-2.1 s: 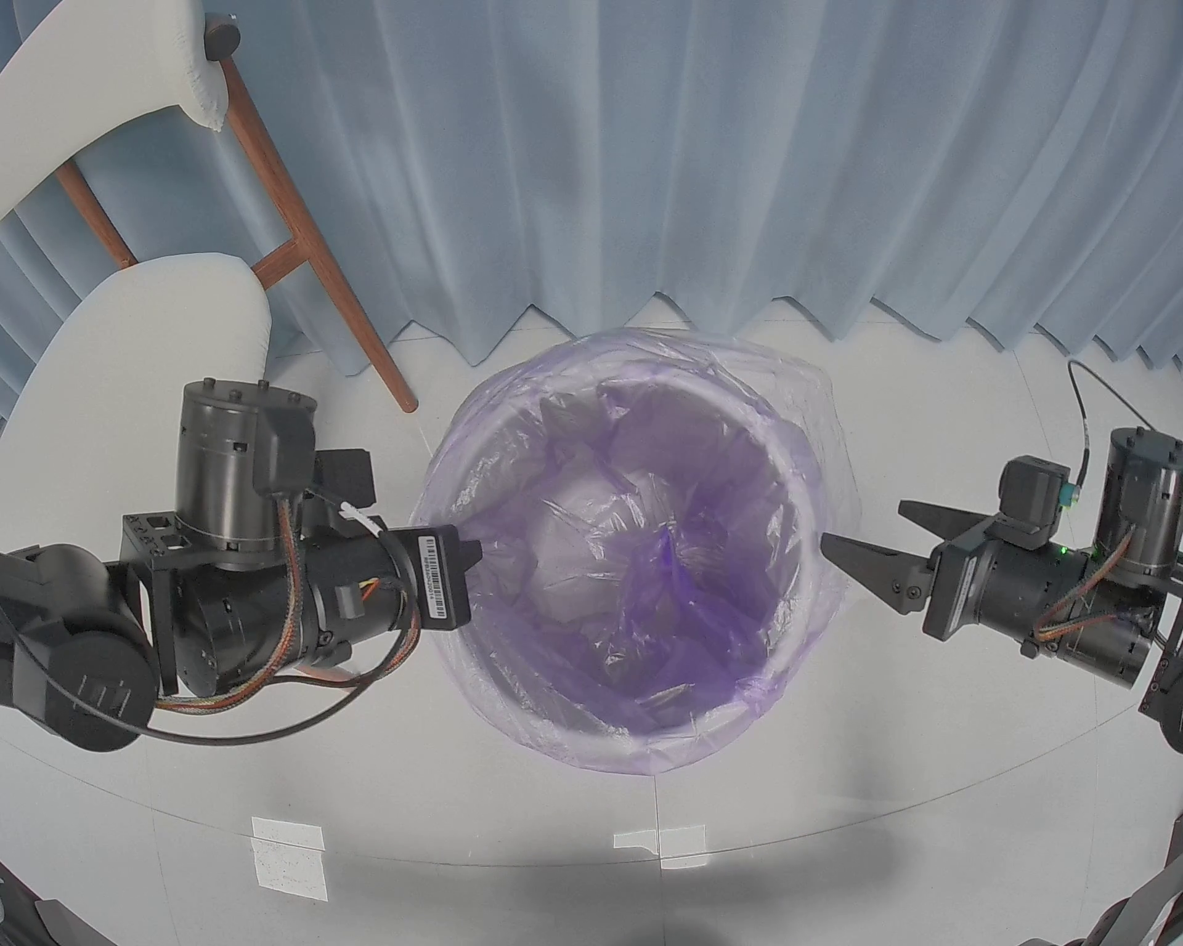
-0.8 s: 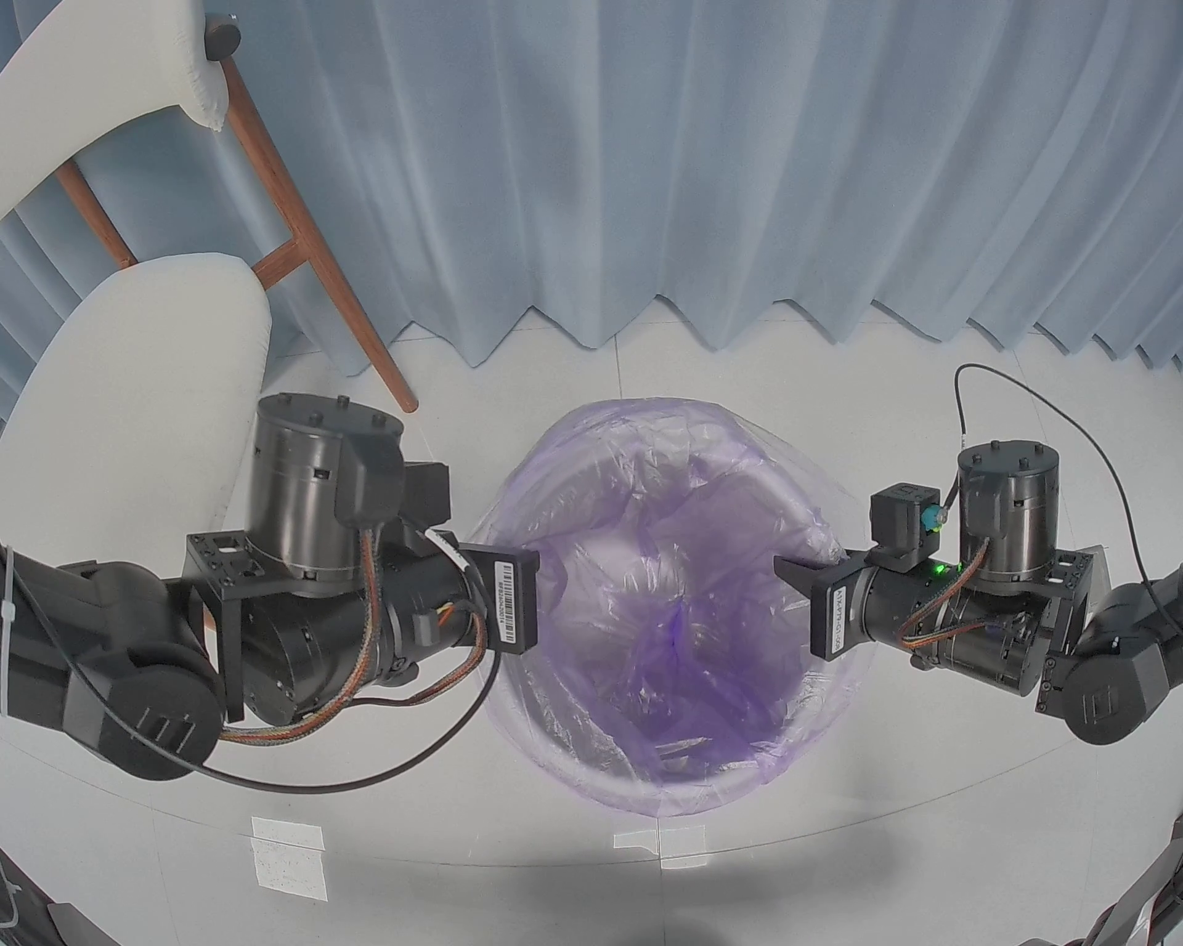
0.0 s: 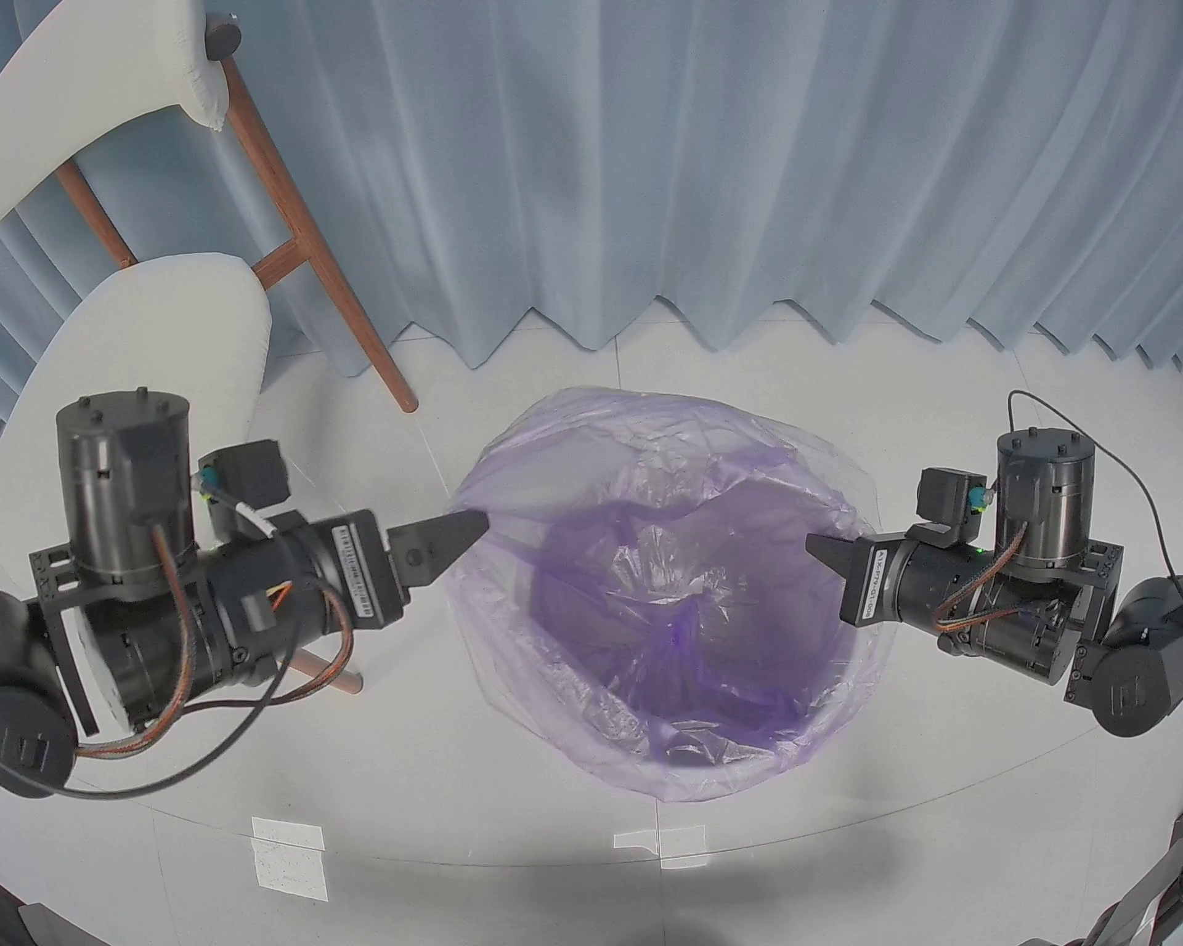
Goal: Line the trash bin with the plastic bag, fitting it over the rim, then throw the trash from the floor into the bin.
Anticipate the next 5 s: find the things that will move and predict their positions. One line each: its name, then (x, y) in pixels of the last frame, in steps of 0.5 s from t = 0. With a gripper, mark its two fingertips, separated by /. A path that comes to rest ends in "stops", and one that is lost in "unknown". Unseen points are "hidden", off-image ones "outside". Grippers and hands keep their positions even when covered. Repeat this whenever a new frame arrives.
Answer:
white trash bin: (680, 606) (688, 637) (696, 669) (705, 688) (709, 679) (709, 658) (705, 648) (703, 637) (701, 624) (699, 612) (701, 599)
purple plastic bag: (671, 589) (675, 617) (678, 645) (677, 661) (667, 650) (666, 630) (664, 615) (667, 610) (672, 611) (677, 612) (675, 602)
robot's left gripper: (373, 543)/(482, 523) (382, 582)/(474, 539) (394, 492)/(472, 416) (407, 568)/(464, 470) (367, 508)/(332, 342) (360, 624)/(329, 483) (442, 556)/(424, 415) (503, 524)/(471, 376) (507, 495)/(505, 487) (477, 551)/(477, 544) (466, 573)/(462, 547)
robot's right gripper: (814, 544)/(826, 543) (820, 540)/(831, 541) (830, 602)/(840, 600) (845, 608)/(854, 606) (847, 610)/(856, 608) (846, 568)/(853, 571) (844, 569)/(851, 573) (840, 577)/(848, 580) (835, 577)/(843, 580) (843, 540)/(849, 545) (846, 526)/(852, 532)

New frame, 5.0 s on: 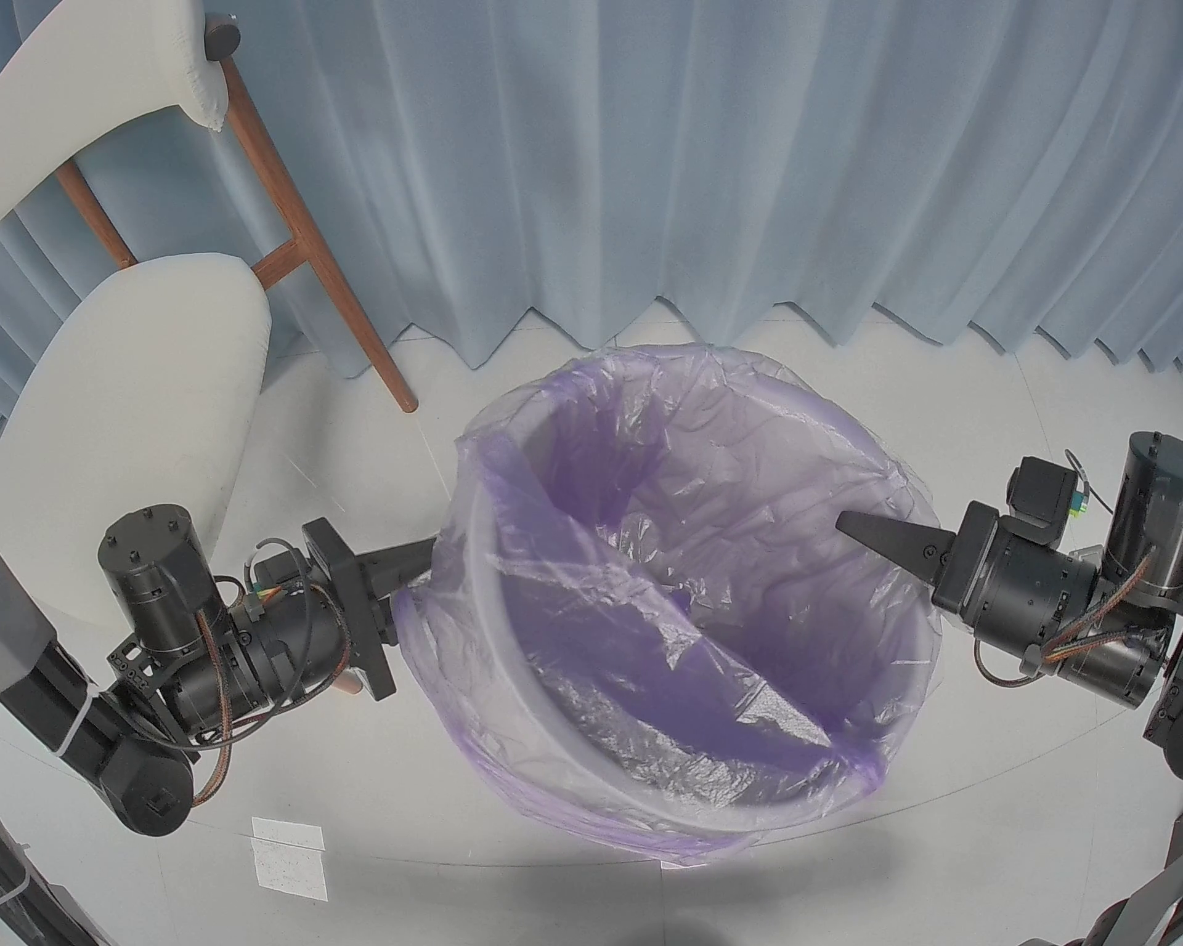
white trash bin: (701, 599) (701, 575) (687, 533) (675, 504) (677, 502) (678, 497) (677, 480) (677, 480) (677, 460) (678, 440) (677, 439)
purple plastic bag: (675, 602) (678, 578) (675, 532) (672, 495) (672, 499) (669, 500) (662, 488) (664, 490) (672, 466) (680, 442) (678, 442)
robot's left gripper: (466, 573)/(462, 547) (373, 585)/(332, 459) (426, 611)/(423, 502) (499, 587)/(510, 479) (515, 544)/(515, 538) (477, 620)/(478, 615) (455, 616)/(458, 597) (420, 687)/(427, 597) (468, 648)/(480, 552) (536, 643)/(572, 564) (579, 611)/(612, 546)
robot's right gripper: (846, 526)/(852, 532) (846, 513)/(853, 519) (823, 480)/(831, 489) (815, 475)/(822, 485) (816, 475)/(823, 486) (822, 457)/(828, 469) (825, 454)/(831, 465) (825, 455)/(831, 467) (839, 459)/(842, 473) stops

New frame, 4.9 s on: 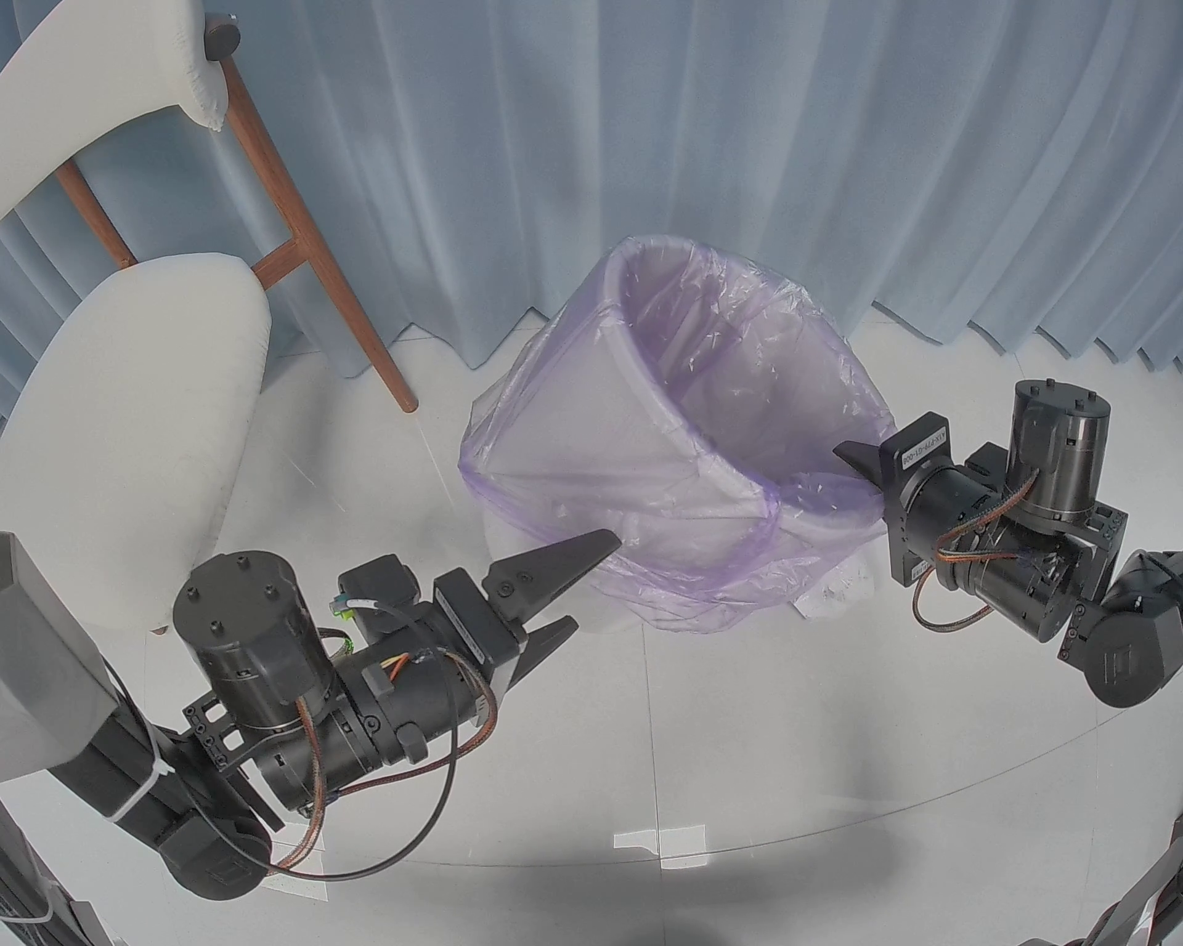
white trash bin: (677, 440) (677, 438) (677, 432) (684, 462) (695, 518) (707, 574) (708, 595) (697, 597) (688, 586) (647, 569) (640, 533)
purple plastic bag: (678, 442) (677, 443) (678, 437) (685, 466) (696, 519) (707, 572) (706, 589) (697, 589) (684, 584) (651, 571) (648, 534)
robot's left gripper: (572, 623)/(611, 546) (594, 581)/(596, 576) (545, 627)/(547, 623) (503, 661)/(543, 600) (406, 641)/(427, 560) (499, 665)/(573, 616) (527, 650)/(624, 609) (575, 638)/(587, 634) (559, 622)/(571, 617) (508, 615)/(517, 608) (498, 587)/(506, 579)
robot's right gripper: (841, 455)/(844, 470) (841, 457)/(844, 472) (847, 440)/(849, 455) (849, 441)/(853, 456) (839, 483)/(849, 489) (825, 518)/(837, 517) (820, 513)/(832, 511) (809, 512)/(822, 510) (761, 563)/(838, 532) (859, 518)/(899, 527) (894, 595)/(927, 608)

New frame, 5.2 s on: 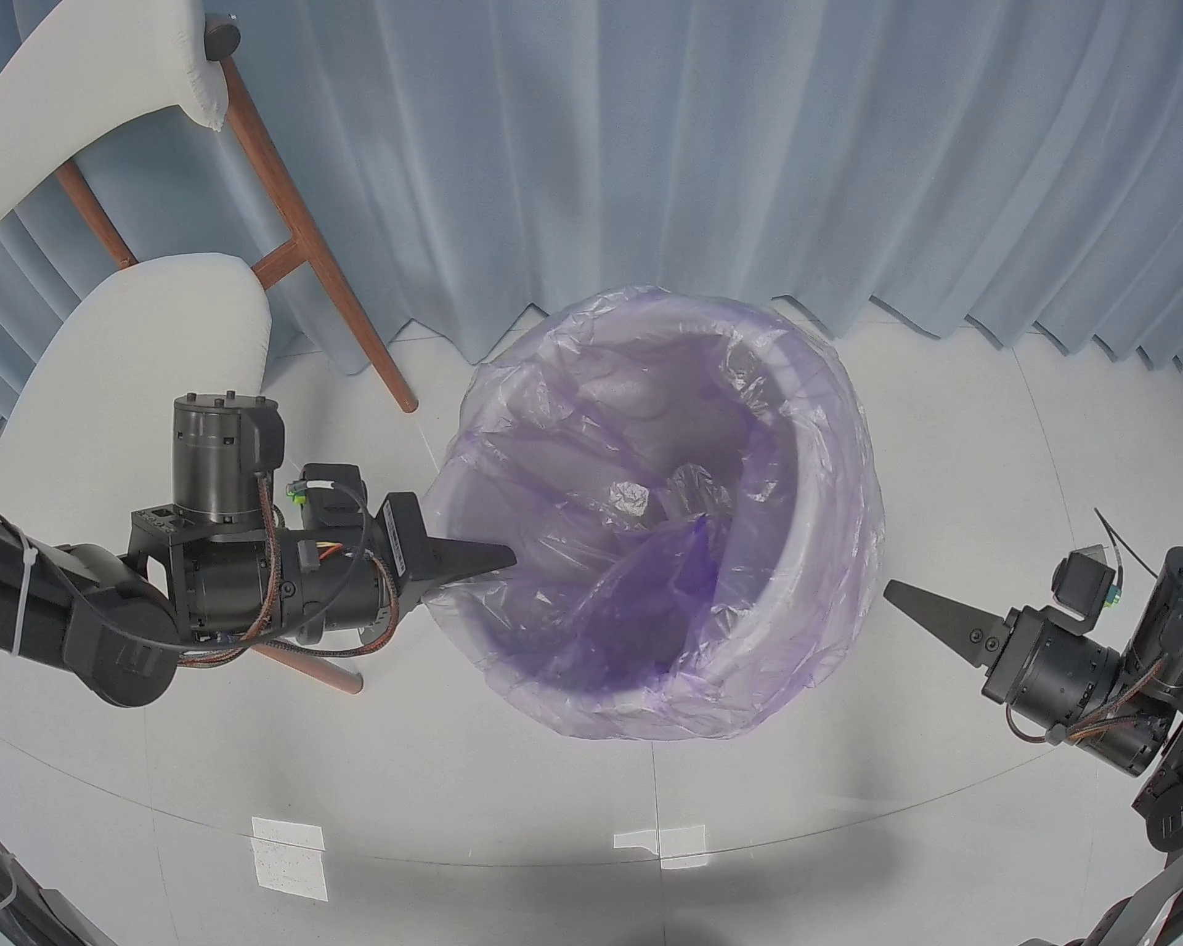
white trash bin: (647, 514) (669, 527) (659, 527) (652, 534) (639, 596) (625, 695) (608, 686) (591, 678) (656, 548) (667, 521) (675, 510)
purple plastic bag: (654, 514) (675, 527) (669, 528) (667, 536) (653, 595) (636, 682) (610, 675) (584, 667) (642, 558) (646, 534) (652, 527)
robot's left gripper: (504, 569)/(512, 561) (518, 582)/(527, 574) (507, 579)/(515, 571) (499, 599)/(505, 592) (484, 615)/(490, 613) (490, 626)/(496, 636) (499, 605)/(506, 617) (514, 565)/(524, 570) (561, 472)/(571, 471) (549, 499)/(572, 497) (525, 510)/(600, 504)
robot's right gripper: (893, 596)/(923, 608) (887, 555)/(907, 565) (902, 595)/(903, 596) (927, 597)/(928, 598) (975, 569)/(962, 610) (996, 588)/(996, 601) (913, 686)/(931, 657) (919, 668)/(946, 655) (957, 627)/(989, 632) stops

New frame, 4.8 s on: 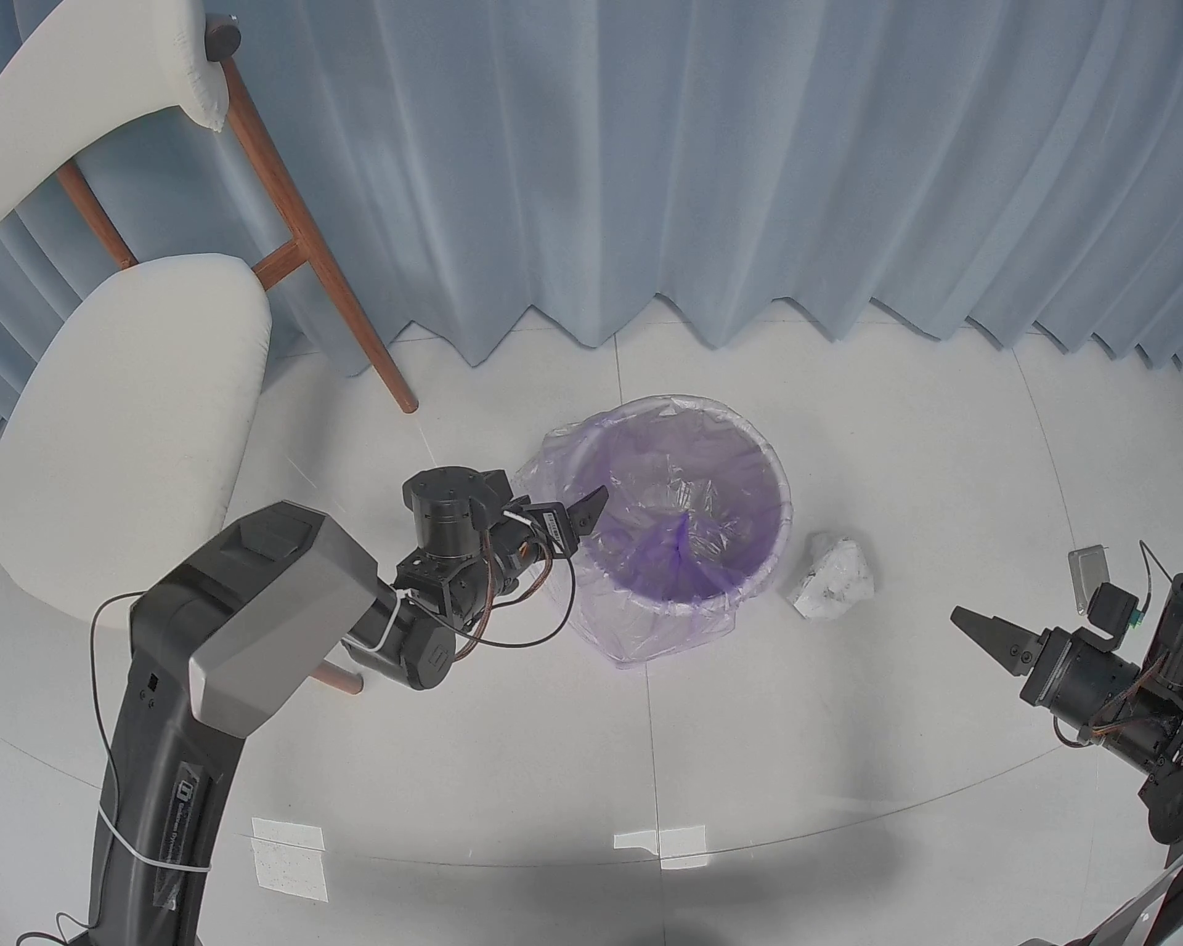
crumpled white paper: (832, 576) (832, 576) (832, 576) (832, 576) (826, 576) (865, 578) (928, 553) (951, 508) (826, 455) (731, 432) (696, 454)
robot's left gripper: (528, 502)/(601, 495) (490, 537)/(572, 532) (419, 535)/(506, 524) (289, 459)/(362, 429) (226, 412)/(298, 383) (196, 420)/(267, 394) (171, 413)/(241, 388) (99, 437)/(166, 425) (48, 539)/(109, 545) (40, 670)/(109, 713) (57, 796)/(137, 832)
robot's right gripper: (958, 619)/(994, 630) (939, 602)/(984, 615) (877, 573)/(934, 577) (844, 557)/(901, 562) (818, 562)/(865, 565) (869, 560)/(875, 561) (964, 562)/(971, 564) (978, 495)/(984, 494) (836, 445)/(844, 440) (748, 418)/(756, 414) (722, 450)/(730, 447)

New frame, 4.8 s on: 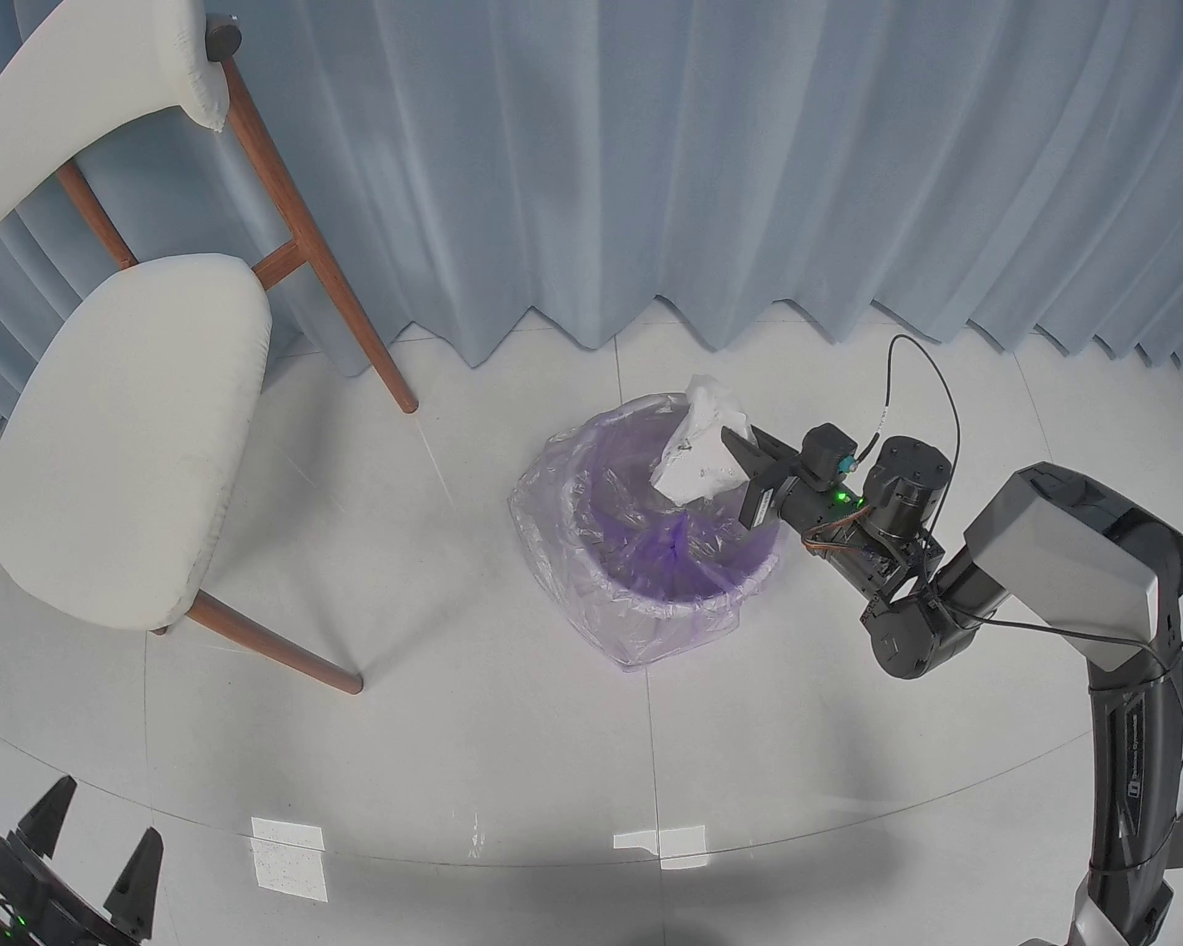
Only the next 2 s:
crumpled white paper: (702, 445) (687, 467) (681, 498) (686, 530) (686, 530)
robot's left gripper: (74, 779)/(155, 832) (33, 795)/(110, 817) (32, 790)/(106, 813) (26, 787)/(98, 806) (35, 787)/(112, 817)
robot's right gripper: (728, 436)/(736, 432) (711, 463)/(719, 460) (675, 482)/(735, 459) (714, 439)/(788, 418) (909, 436)/(979, 421)

